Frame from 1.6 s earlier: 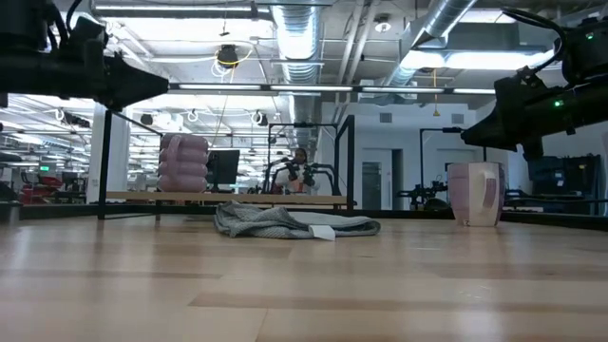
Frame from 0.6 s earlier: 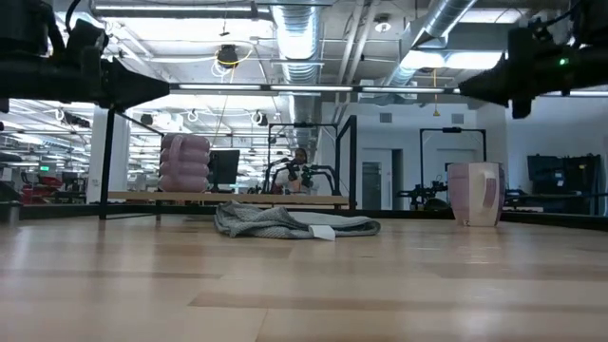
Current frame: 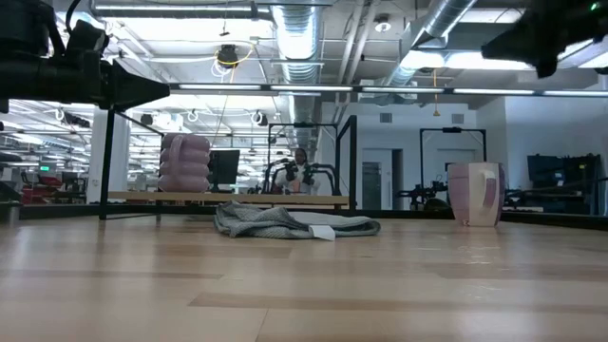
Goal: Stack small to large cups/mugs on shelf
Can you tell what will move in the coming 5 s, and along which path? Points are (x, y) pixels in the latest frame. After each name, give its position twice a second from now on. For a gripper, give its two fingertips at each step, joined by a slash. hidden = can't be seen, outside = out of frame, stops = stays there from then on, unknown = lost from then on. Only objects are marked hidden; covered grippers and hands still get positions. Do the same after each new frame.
robot's right gripper: (481, 49)/(483, 55) (490, 34)/(492, 41) (460, 57)/(462, 62) (458, 62)/(462, 68) (453, 59)/(456, 65) (464, 81)/(467, 86) (474, 121)/(478, 122) (470, 139)/(475, 140) (467, 139)/(477, 139) (472, 142)/(476, 140) (470, 158)/(472, 154)

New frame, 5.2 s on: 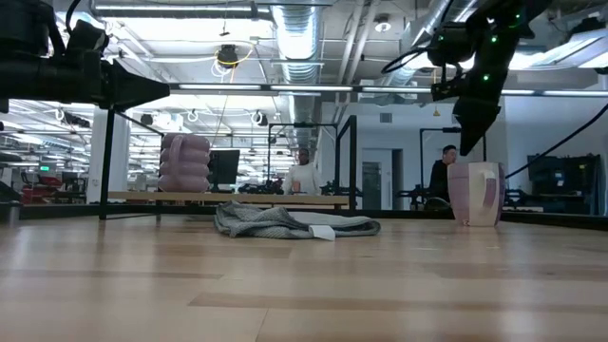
pink and white faceted mug: (476, 194) (476, 194) (476, 194) (476, 194) (476, 194) (476, 194) (476, 194) (475, 193) (474, 193) (466, 185) (456, 174)
robot's right gripper: (461, 155)/(463, 152) (464, 156)/(464, 152) (463, 156)/(463, 152) (464, 156)/(465, 153) (470, 157)/(472, 154) (471, 158)/(475, 155) (472, 172)/(474, 170) (466, 187)/(467, 185) (462, 175)/(463, 174) stops

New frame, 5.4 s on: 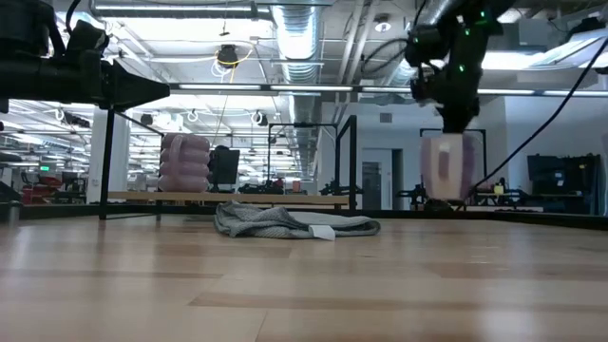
pink and white faceted mug: (448, 166) (414, 111) (378, 60) (328, 68) (276, 98) (266, 132) (258, 152) (254, 148) stops
robot's right gripper: (445, 149)/(445, 149) (414, 94)/(414, 94) (384, 50)/(384, 50) (333, 55)/(333, 55) (284, 90)/(284, 90) (279, 131)/(279, 131) (267, 137)/(267, 137) (264, 135)/(264, 135) stops

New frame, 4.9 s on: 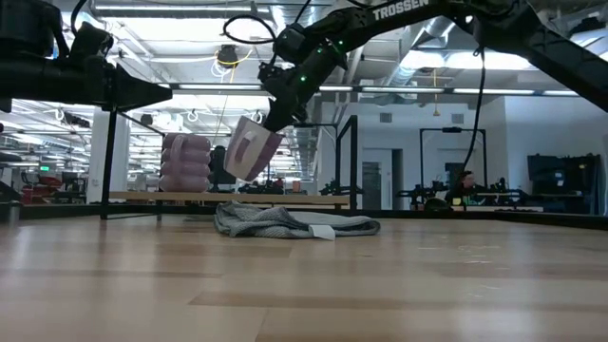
pink and white faceted mug: (252, 149) (252, 149) (252, 150) (253, 158) (253, 161) (255, 162) (257, 162) (258, 162) (267, 159) (269, 160) (272, 162)
robot's right gripper: (261, 136)/(261, 136) (262, 136)/(262, 136) (262, 136)/(262, 136) (261, 140)/(261, 140) (263, 148)/(263, 148) (263, 148)/(264, 149) (262, 148)/(263, 148) (270, 152)/(270, 152) (277, 146)/(277, 146) stops

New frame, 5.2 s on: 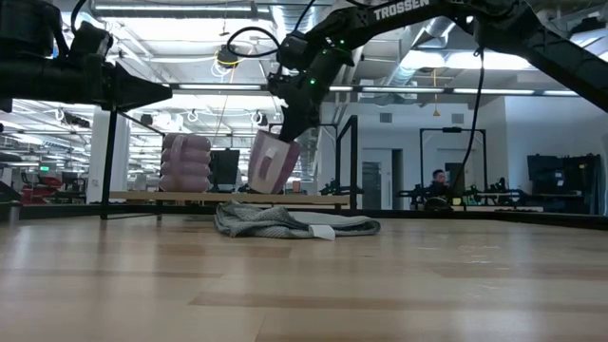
pink and white faceted mug: (273, 162) (271, 162) (270, 162) (266, 164) (262, 165) (258, 165) (255, 165) (251, 164) (248, 164) stops
robot's right gripper: (279, 146)/(280, 146) (277, 145)/(278, 146) (275, 145)/(277, 146) (270, 142)/(272, 143) (265, 138)/(268, 139) (286, 146)/(289, 145) (283, 146)/(285, 147) (279, 144)/(282, 146) (276, 146)/(278, 148) (274, 154)/(277, 155) (269, 150)/(271, 152)

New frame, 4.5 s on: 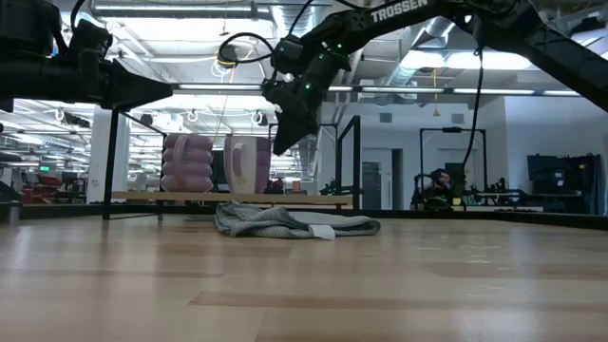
robot's right gripper: (274, 154)/(277, 155) (269, 150)/(271, 152) (269, 150)/(271, 152) (285, 159)/(288, 160) (295, 113)/(297, 115) outside/(352, 2) outside (474, 45)/(473, 51) (566, 76)/(564, 85) outside outside

